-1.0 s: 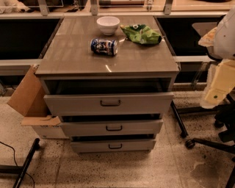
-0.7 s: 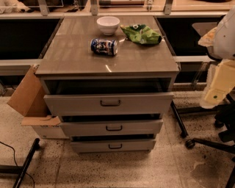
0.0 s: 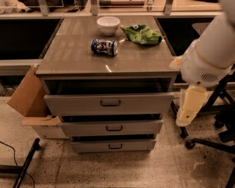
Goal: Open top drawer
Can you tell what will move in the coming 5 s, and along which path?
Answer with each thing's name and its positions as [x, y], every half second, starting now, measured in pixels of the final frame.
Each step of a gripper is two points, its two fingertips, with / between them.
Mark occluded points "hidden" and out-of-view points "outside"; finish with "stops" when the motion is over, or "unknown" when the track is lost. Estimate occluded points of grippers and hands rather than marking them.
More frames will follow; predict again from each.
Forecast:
robot gripper with yellow fingers: [170, 66]/[181, 124] [159, 77]/[171, 132] [156, 82]/[168, 134] [150, 87]/[161, 137] [145, 93]/[153, 140] [142, 91]/[152, 137] [138, 89]/[148, 132] [137, 88]/[147, 129] [139, 88]/[147, 127] [142, 92]/[148, 122] [145, 99]/[149, 117]

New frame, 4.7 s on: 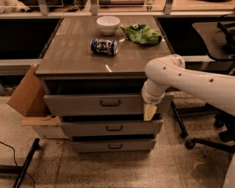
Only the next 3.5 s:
gray drawer with black handle: [109, 98] [109, 103] [108, 110] [108, 116] [108, 118] [108, 123] stops
robot gripper with yellow fingers: [142, 94]/[147, 120] [147, 101]/[149, 115] [150, 112]/[153, 124] [152, 123]/[155, 136] [152, 128]/[154, 140] [152, 139]/[154, 151] stops

